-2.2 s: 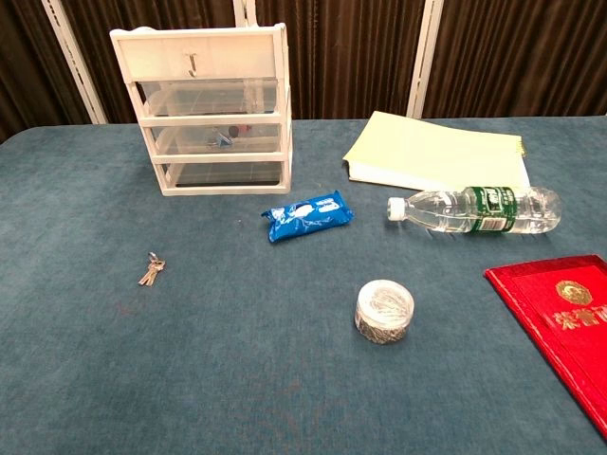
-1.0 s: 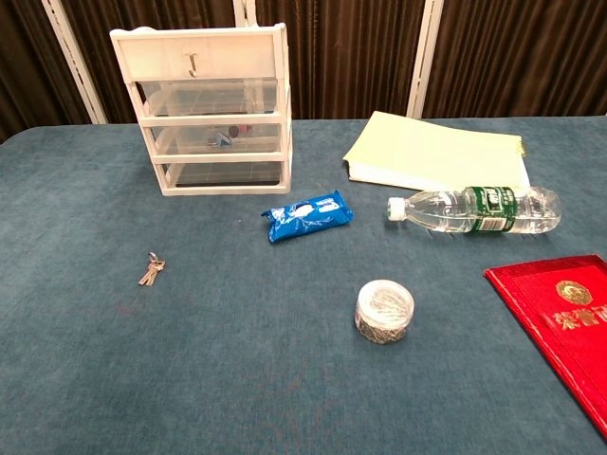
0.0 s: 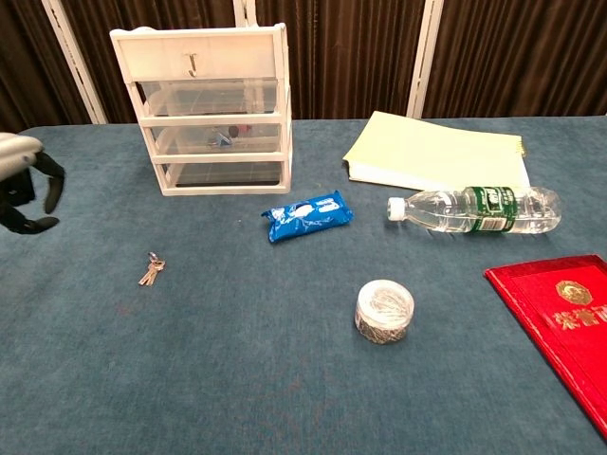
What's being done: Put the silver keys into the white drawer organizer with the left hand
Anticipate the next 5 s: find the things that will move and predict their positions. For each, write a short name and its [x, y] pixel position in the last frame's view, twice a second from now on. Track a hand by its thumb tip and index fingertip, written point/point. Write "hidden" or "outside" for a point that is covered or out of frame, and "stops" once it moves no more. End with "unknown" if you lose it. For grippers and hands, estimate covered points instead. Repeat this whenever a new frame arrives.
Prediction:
silver keys: [153, 269] [153, 269] [153, 269] [153, 269] [153, 269] [153, 269] [154, 269] [158, 266] [164, 235] [173, 167] [183, 118]
left robot hand: [56, 221]/[48, 209] [109, 243]/[109, 233] [140, 250]/[140, 240] [153, 252]/[153, 241] [148, 253]/[148, 243] [148, 260]/[148, 249] [154, 258]/[154, 248] [158, 253]/[156, 247] [161, 221]/[160, 214] [169, 153]/[168, 146] [180, 102]/[179, 95]

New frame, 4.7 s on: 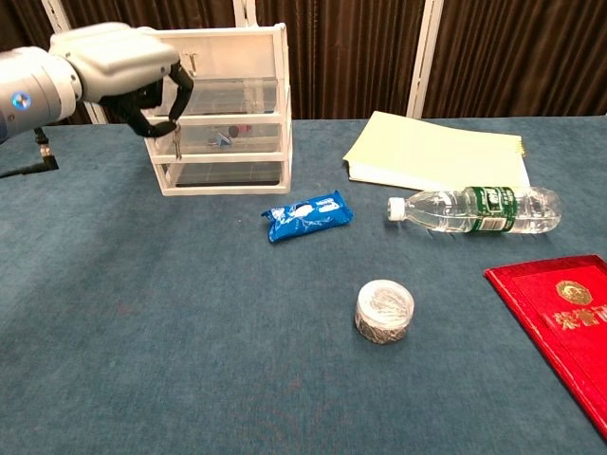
silver keys: [176, 139] [187, 103] [205, 89] [200, 83] [194, 81] [196, 80] [200, 79] [198, 77] [195, 75] stops
left robot hand: [174, 125]/[173, 118] [184, 86]/[183, 79] [203, 73]/[201, 65] [198, 67]/[196, 59] [190, 66]/[190, 58] [193, 64]/[192, 56] [197, 63]/[195, 55] [195, 62]/[193, 53] [191, 60]/[190, 52] stops

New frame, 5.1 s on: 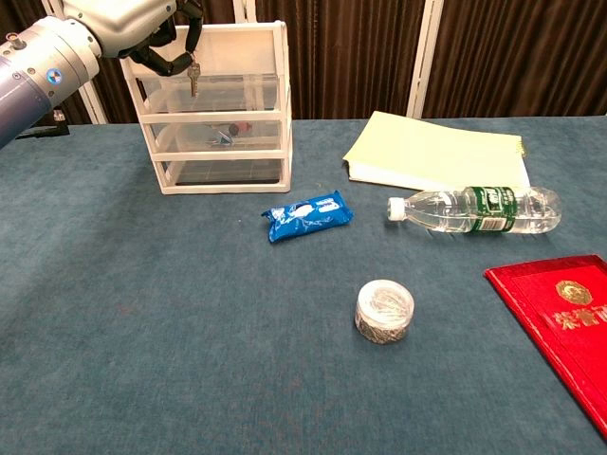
silver keys: [193, 74] [194, 75] [195, 74] [187, 75] [182, 79] [184, 81] [189, 82] [189, 86] [194, 80] [193, 81] [191, 84]
left robot hand: [190, 58]/[190, 49] [191, 59]/[190, 51] [192, 57]/[191, 49] [182, 58]/[181, 50] [179, 63]/[178, 53] [183, 64]/[182, 53] [186, 65]/[185, 52] [186, 69]/[182, 49] [193, 63]/[189, 39] [194, 63]/[189, 39] [191, 66]/[184, 43]

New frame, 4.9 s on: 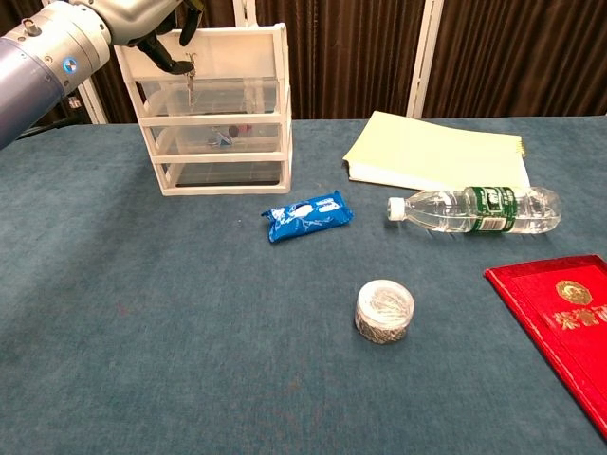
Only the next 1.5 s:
left robot hand: [191, 66]/[183, 44] [195, 64]/[186, 39] [198, 64]/[188, 38] [174, 53]/[165, 17]

